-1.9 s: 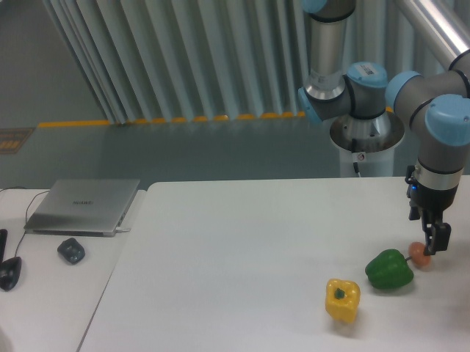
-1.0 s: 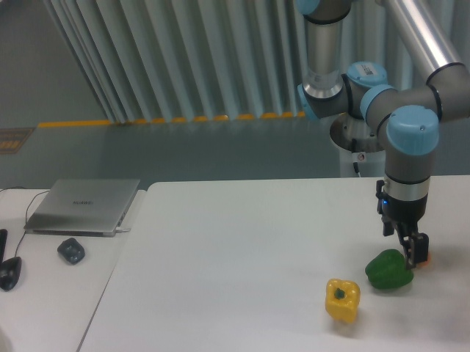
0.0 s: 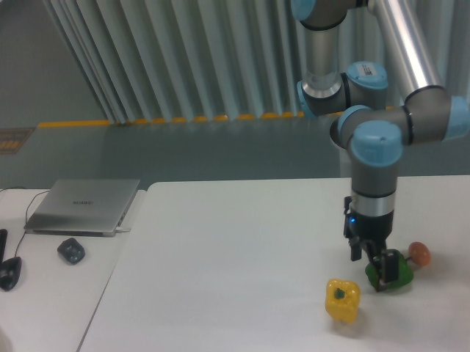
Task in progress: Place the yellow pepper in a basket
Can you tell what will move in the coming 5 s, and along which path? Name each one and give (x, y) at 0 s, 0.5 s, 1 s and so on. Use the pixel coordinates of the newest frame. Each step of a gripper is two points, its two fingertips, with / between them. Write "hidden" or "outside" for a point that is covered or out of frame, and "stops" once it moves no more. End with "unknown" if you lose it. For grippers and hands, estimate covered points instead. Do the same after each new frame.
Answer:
yellow bell pepper: (342, 300) (342, 300) (342, 300) (342, 300) (342, 300) (342, 299) (347, 292) (395, 274) (443, 261) (469, 253) hidden
gripper: (379, 287)/(356, 260) (357, 306)/(340, 276) (358, 308)/(342, 278) (354, 311)/(338, 281) (349, 313)/(333, 283) (348, 312)/(335, 286) (351, 303)/(340, 283) (388, 283)/(376, 264) (457, 268)/(446, 247) outside outside

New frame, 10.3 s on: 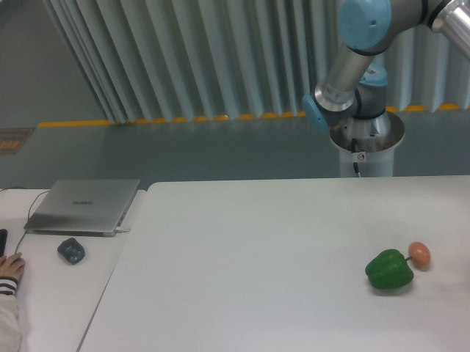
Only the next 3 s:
gripper: outside outside outside outside outside/(447, 235) (441, 248)/(426, 214) (423, 257)/(413, 223)

